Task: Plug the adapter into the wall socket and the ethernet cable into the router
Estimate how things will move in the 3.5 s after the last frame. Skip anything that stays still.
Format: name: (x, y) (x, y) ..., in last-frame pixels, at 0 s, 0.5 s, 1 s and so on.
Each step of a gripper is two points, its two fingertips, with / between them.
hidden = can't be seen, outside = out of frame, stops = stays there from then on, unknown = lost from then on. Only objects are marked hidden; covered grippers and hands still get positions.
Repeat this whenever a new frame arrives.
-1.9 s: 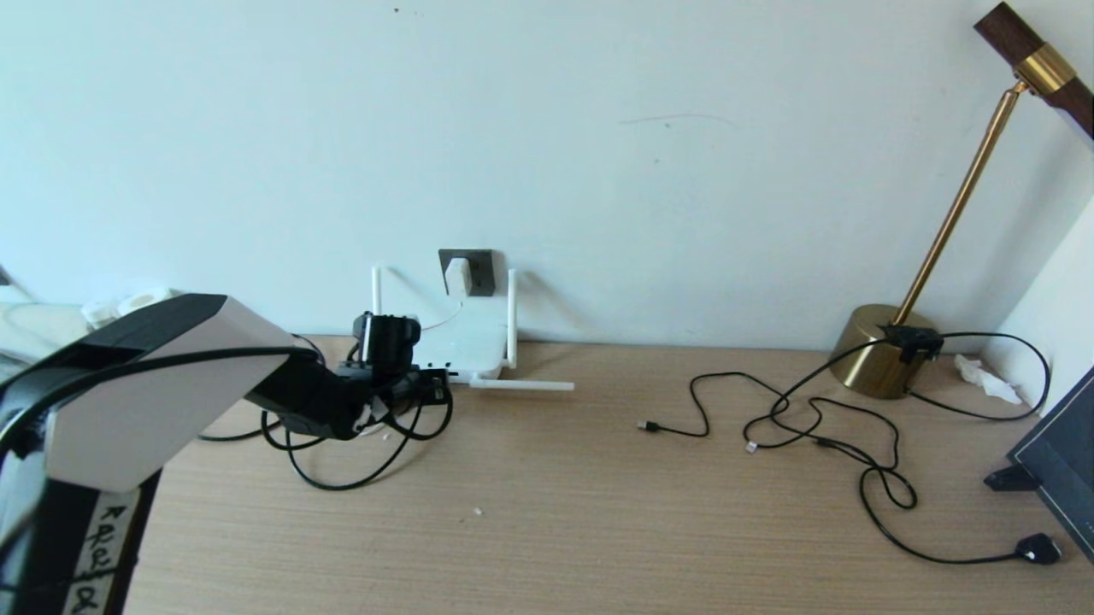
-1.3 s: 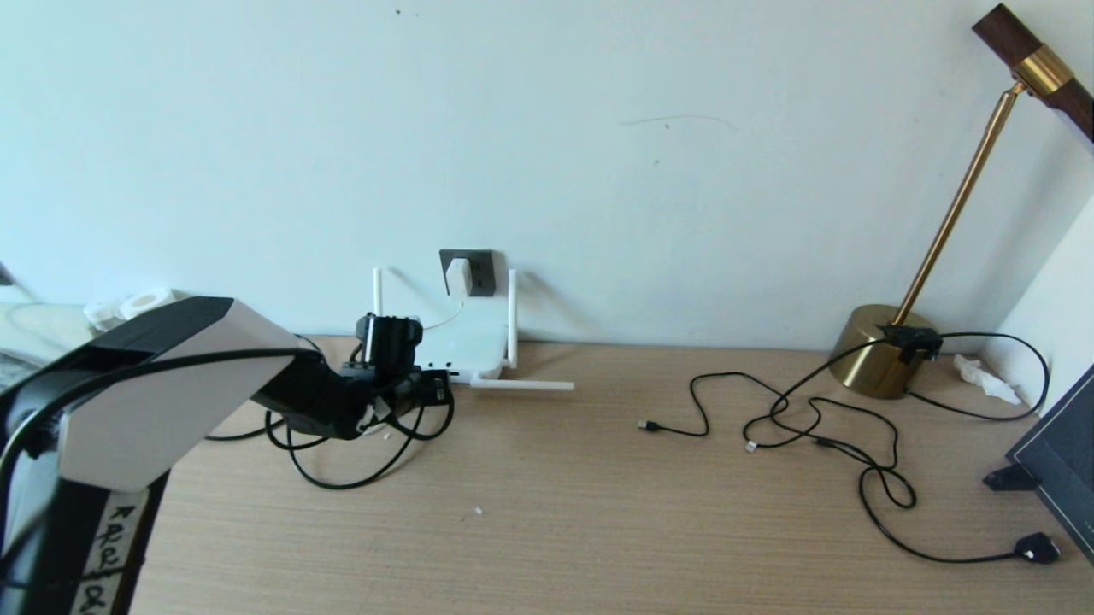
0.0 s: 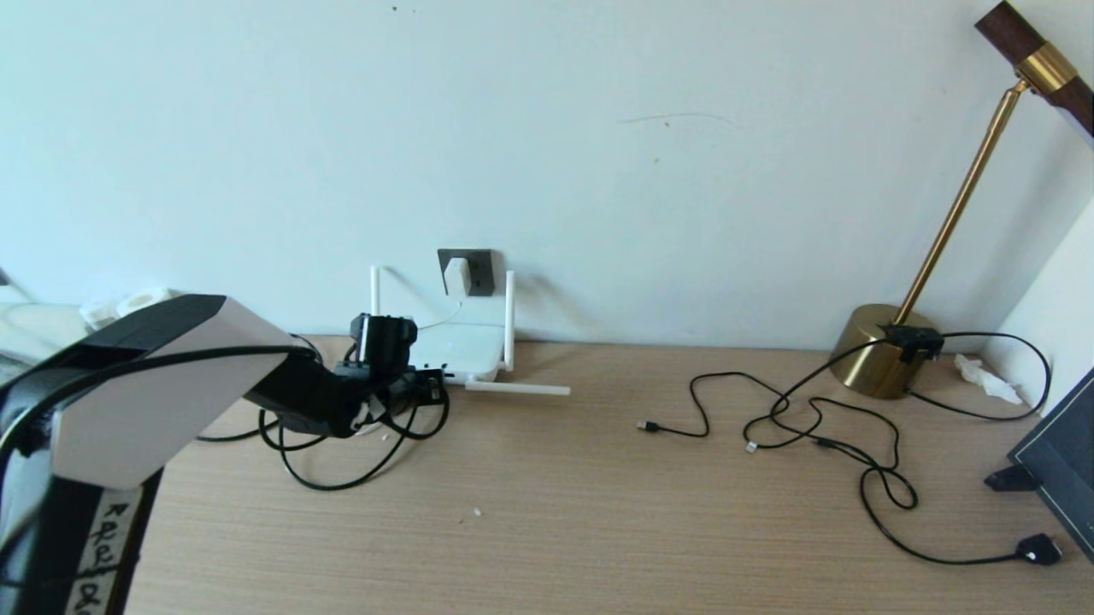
black robot gripper: (419, 378)/(432, 379) (429, 366)/(439, 370) (439, 355)/(445, 361) (241, 395)/(248, 403) outside outside outside outside

